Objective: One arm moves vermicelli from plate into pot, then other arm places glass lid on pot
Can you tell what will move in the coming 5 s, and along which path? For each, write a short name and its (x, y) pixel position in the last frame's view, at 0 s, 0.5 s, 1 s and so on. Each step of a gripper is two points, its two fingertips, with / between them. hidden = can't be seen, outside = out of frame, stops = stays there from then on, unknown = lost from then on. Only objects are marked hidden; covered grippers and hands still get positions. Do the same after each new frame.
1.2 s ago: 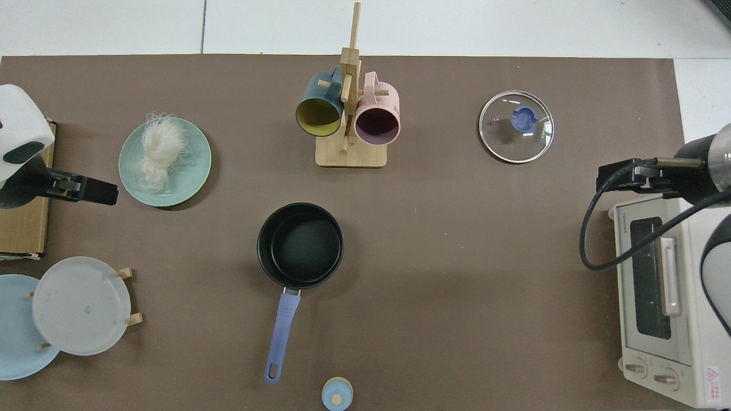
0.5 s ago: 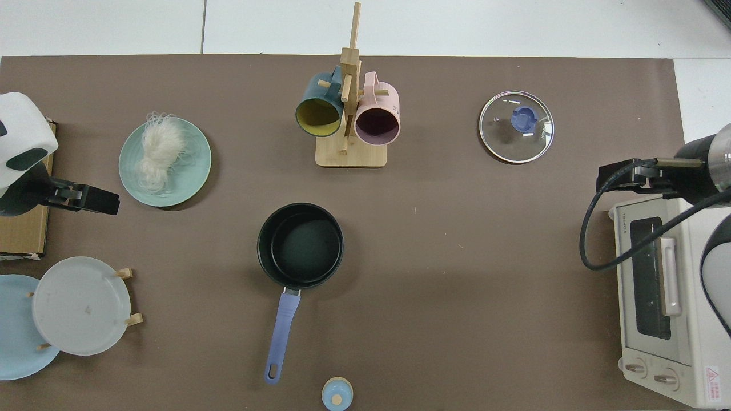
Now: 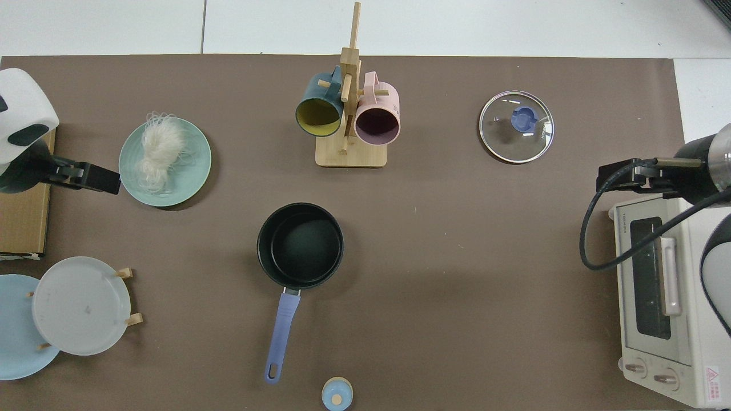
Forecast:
white vermicelli bundle: (161, 153) (161, 153) (161, 153) (161, 153) (156, 150) (141, 151) (173, 185) (252, 225) (294, 242) stops
robot's left gripper: (114, 189)/(53, 179) (146, 139)/(94, 128) (174, 140)/(130, 131) (181, 157)/(140, 149) (174, 156)/(155, 152) (160, 150)/(142, 145) (179, 194)/(159, 190) (279, 221)/(259, 220) (302, 241)/(283, 241) (308, 242)/(290, 242) (303, 223)/(258, 224)
robot's right gripper: (667, 193)/(604, 186) (667, 193)/(604, 186) (667, 193)/(604, 186) (667, 193)/(604, 186) (672, 194)/(609, 187) (664, 168)/(605, 160) (611, 113)/(564, 106) (563, 107)/(522, 101) (543, 124)/(505, 119) (531, 125)/(511, 123) (534, 119)/(515, 117)

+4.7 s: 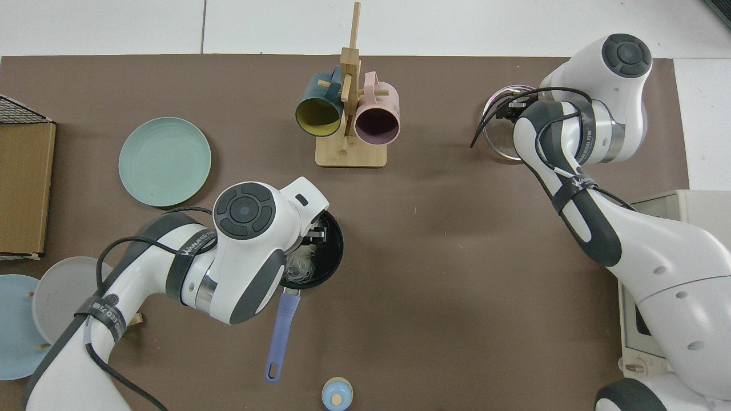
glass lid with blue knob: (517, 122) (512, 133) (484, 191) (384, 228) (317, 239) (305, 235) (303, 243) stops
robot's left gripper: (315, 241)/(281, 240) (248, 196)/(201, 194) (136, 161)/(83, 153) (104, 163)/(42, 157) (99, 178)/(34, 175) (103, 180)/(39, 178) (105, 184)/(41, 182) (106, 184)/(42, 182) (107, 184)/(43, 182) (109, 184)/(46, 182) (112, 187)/(49, 186)
robot's right gripper: (531, 124)/(513, 122) (527, 131)/(507, 128) (503, 188)/(480, 185) (403, 244)/(380, 240) (326, 237)/(303, 233) (317, 235)/(296, 231) (312, 244)/(291, 241) (313, 246)/(292, 243) (317, 248)/(285, 242) (354, 220)/(306, 206) (506, 185)/(448, 167)

